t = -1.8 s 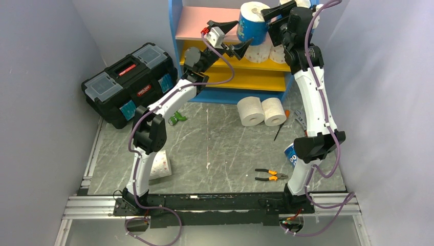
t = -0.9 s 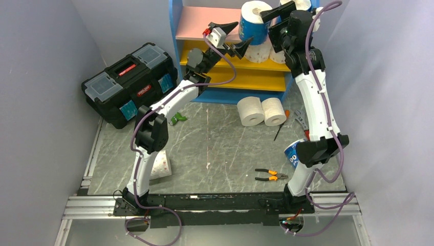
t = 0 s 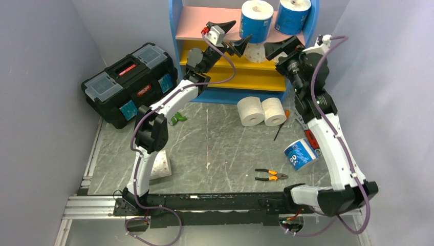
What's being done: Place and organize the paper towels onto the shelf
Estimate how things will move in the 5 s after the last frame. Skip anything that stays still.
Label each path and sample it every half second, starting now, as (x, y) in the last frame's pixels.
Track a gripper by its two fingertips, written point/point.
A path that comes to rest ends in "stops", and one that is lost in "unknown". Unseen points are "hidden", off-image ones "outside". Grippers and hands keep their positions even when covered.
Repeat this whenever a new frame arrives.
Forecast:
blue-wrapped paper towel roll: (256, 22) (256, 22) (256, 22) (256, 22) (256, 22) (256, 22) (256, 20) (258, 19) (260, 17) stops
robot's left gripper: (236, 22)/(251, 35) (230, 30)/(246, 44) (197, 68)/(215, 80) (185, 116)/(201, 124) (179, 133)/(194, 140) (177, 138)/(191, 144) (178, 140)/(192, 145) stops
robot's right gripper: (266, 44)/(280, 57) (270, 42)/(288, 52) (254, 58)/(279, 63) (253, 61)/(278, 67) (243, 51)/(267, 56) (241, 42)/(265, 49) (249, 34)/(272, 42) (245, 31)/(268, 39) (246, 26)/(269, 34) stops

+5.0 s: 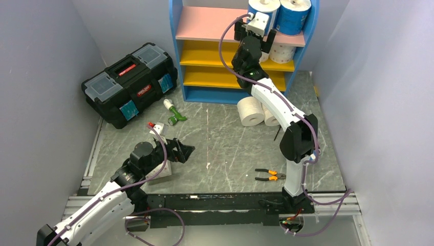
robot's left gripper: (179, 142)/(194, 147) (179, 142)/(194, 146) (180, 141)/(194, 146) (180, 141)/(194, 146) (178, 140)/(192, 145) (175, 141)/(189, 145) (172, 142)/(187, 145) (172, 143)/(188, 145) (176, 146)/(191, 147) (181, 146)/(195, 148) (188, 146)/(201, 148)
robot's right gripper: (248, 25)/(270, 33) (248, 24)/(270, 31) (248, 23)/(270, 31) (248, 23)/(270, 31) (244, 23)/(268, 29) (263, 36)/(288, 44) (244, 85)/(265, 87) (250, 133)/(268, 137) (262, 131)/(279, 140) (272, 127)/(288, 140) (279, 129)/(295, 144)

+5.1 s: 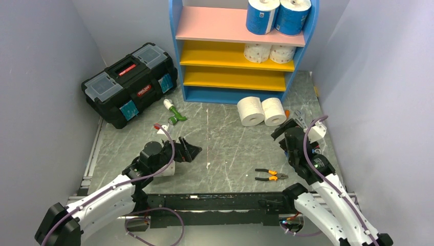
plain white paper towel roll: (251, 111) (251, 111) (251, 111) (251, 111) (251, 111) (251, 111) (250, 111) (251, 111) (251, 114) (251, 119) (250, 124)
robot's right gripper: (278, 129)/(293, 143) (260, 121)/(272, 133) (253, 115)/(263, 127) (251, 114)/(258, 125) (249, 111)/(255, 122) (249, 110)/(252, 119) (247, 110)/(251, 119) (248, 111)/(250, 117) (248, 113)/(250, 118) (249, 116)/(252, 121) (249, 123)/(255, 126)

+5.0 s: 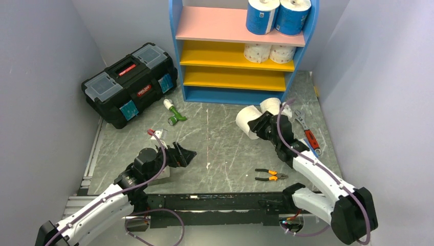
plain white paper towel roll: (251, 122) (240, 136) (232, 146) (232, 149) (231, 150) (230, 150) (230, 151) (230, 151) (230, 151) (231, 150) (237, 142)
robot's right gripper: (249, 123)/(255, 126) (234, 138)/(242, 136) (229, 151)/(235, 146) (225, 156)/(234, 148) (223, 144)/(240, 135) (246, 138)/(263, 143) (235, 141)/(249, 146) (232, 145)/(246, 149) (232, 146)/(245, 149) (234, 146)/(243, 148) (237, 145)/(245, 146)

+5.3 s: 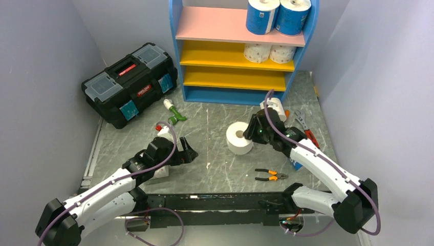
plain white paper towel roll: (240, 138) (263, 113) (272, 96) (274, 89) (274, 86) (273, 83) (272, 83) (269, 82) stops
robot's right gripper: (245, 134)/(253, 136) (274, 109)/(280, 115) (279, 95)/(283, 102) (282, 86)/(285, 94) (281, 85)/(285, 92) (281, 80)/(284, 88) (279, 79)/(282, 87) (277, 72)/(282, 83) (276, 72)/(279, 81) (277, 72)/(280, 81) (271, 89)/(275, 92)

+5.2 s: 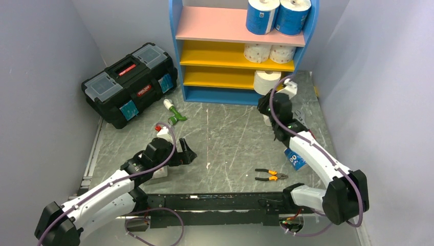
plain white paper towel roll: (267, 81) (267, 81) (269, 80) (271, 79) (272, 77) (272, 75) stops
robot's right gripper: (261, 99)/(264, 100) (255, 104)/(272, 107) (257, 94)/(273, 97) (267, 88)/(276, 90) (268, 87)/(276, 89) (269, 84)/(277, 86) (271, 82)/(279, 84) (273, 82)/(281, 85) (265, 85)/(279, 88) (239, 92)/(256, 94) (243, 129)/(259, 132)

